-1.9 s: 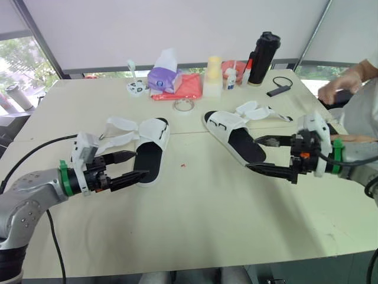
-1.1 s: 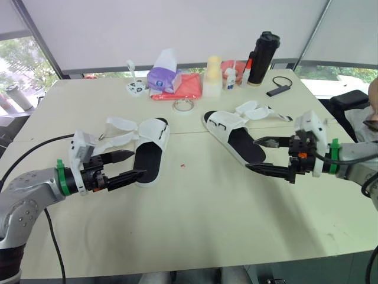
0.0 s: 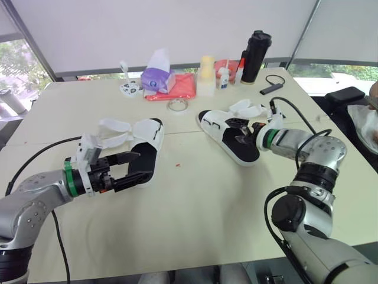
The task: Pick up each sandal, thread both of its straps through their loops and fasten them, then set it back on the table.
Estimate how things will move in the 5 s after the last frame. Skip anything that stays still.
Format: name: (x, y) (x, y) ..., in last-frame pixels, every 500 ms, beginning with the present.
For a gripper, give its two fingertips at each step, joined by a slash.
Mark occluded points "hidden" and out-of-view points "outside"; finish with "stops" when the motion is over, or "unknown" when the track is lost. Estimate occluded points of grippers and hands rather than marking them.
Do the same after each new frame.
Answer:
white sandal with black insole: (230, 133) (227, 132) (224, 131) (222, 129) (214, 151) (209, 180) (209, 191) (211, 191) stops
left gripper: (141, 154)/(153, 173) (142, 155)/(154, 174) (143, 156)/(155, 175) (143, 157)/(155, 175) (146, 154)/(157, 174) (149, 157)/(158, 178) (154, 172)/(160, 198) (169, 184)/(172, 198) (176, 191)/(177, 200) (177, 197)/(178, 203) (178, 202)/(179, 207)
right gripper: (234, 137)/(225, 121) (226, 131)/(219, 115) (217, 125)/(212, 109) (206, 119)/(210, 125) (201, 156)/(206, 159) (194, 185)/(198, 187) (188, 193)/(194, 196) (223, 209)/(230, 200) (230, 197)/(238, 188) (219, 167)/(226, 164) (207, 136)/(215, 141)

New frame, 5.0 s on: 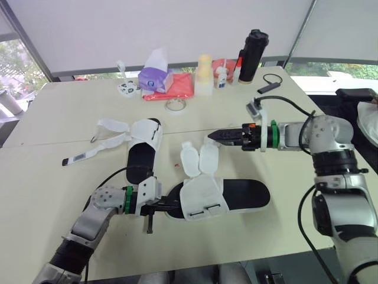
white sandal with black insole: (213, 191) (213, 191) (213, 192) (214, 193) (214, 195) (217, 198) (219, 201) stops
right gripper: (207, 136)/(215, 141) (198, 134)/(206, 142) (195, 144)/(202, 153) (202, 175)/(206, 177) (209, 201)/(209, 195) (215, 207)/(211, 190) (220, 213)/(212, 185) (231, 220)/(219, 185) (249, 217)/(241, 197) (233, 160)/(238, 162) (233, 153)/(239, 155)

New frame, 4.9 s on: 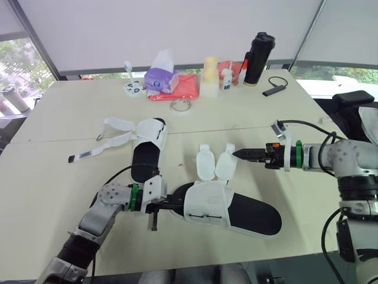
white sandal with black insole: (221, 201) (221, 201) (221, 201) (221, 201) (221, 200) (221, 198) (221, 191) (219, 184) (220, 187) stops
left gripper: (184, 204)/(183, 207) (184, 204)/(183, 207) (183, 204)/(182, 208) (183, 204)/(182, 208) (182, 205)/(182, 209) (184, 205)/(184, 209) (188, 202)/(187, 206) (190, 199)/(189, 203) stops
right gripper: (232, 154)/(237, 156) (239, 150)/(243, 153) (226, 151)/(230, 154) (211, 153)/(214, 154) (214, 144)/(215, 149) (211, 132)/(211, 136) (204, 122)/(206, 125) (203, 139)/(203, 139) (207, 188)/(203, 181) (210, 214)/(204, 203) (218, 210)/(212, 197)

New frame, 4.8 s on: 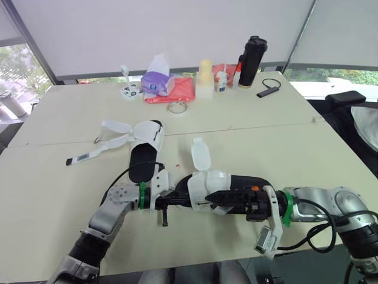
right gripper: (211, 208)/(205, 198) (229, 213)/(222, 197) (244, 215)/(237, 193) (246, 203)/(243, 176) (229, 223)/(227, 214) (218, 233)/(223, 230) (201, 228)/(206, 228) (200, 229)/(204, 230) (207, 200)/(211, 201) (212, 176)/(216, 177) (213, 175)/(216, 176)

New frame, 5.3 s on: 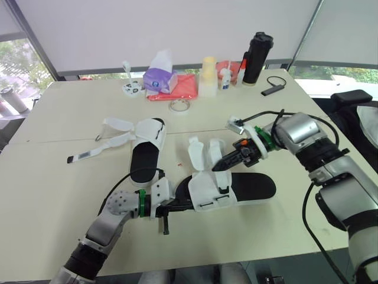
right gripper: (211, 170)/(215, 171) (210, 173)/(214, 173) (209, 173)/(212, 174) (209, 173)/(213, 173) (210, 176)/(214, 176) (210, 177)/(213, 177) (209, 177)/(212, 178) (209, 176)/(212, 176) (210, 177)/(214, 177) (213, 179)/(217, 180) (211, 173)/(214, 174)

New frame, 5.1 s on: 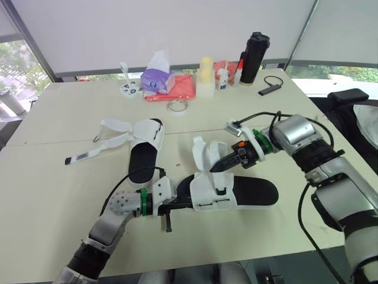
right gripper: (210, 172)/(213, 172) (206, 174)/(209, 175) (208, 175)/(212, 176) (211, 176)/(214, 176) (211, 176)/(215, 177) (211, 174)/(215, 175) (211, 174)/(214, 174) (211, 175)/(214, 176) (212, 181)/(216, 182) (217, 187)/(220, 188) (219, 196)/(223, 196)

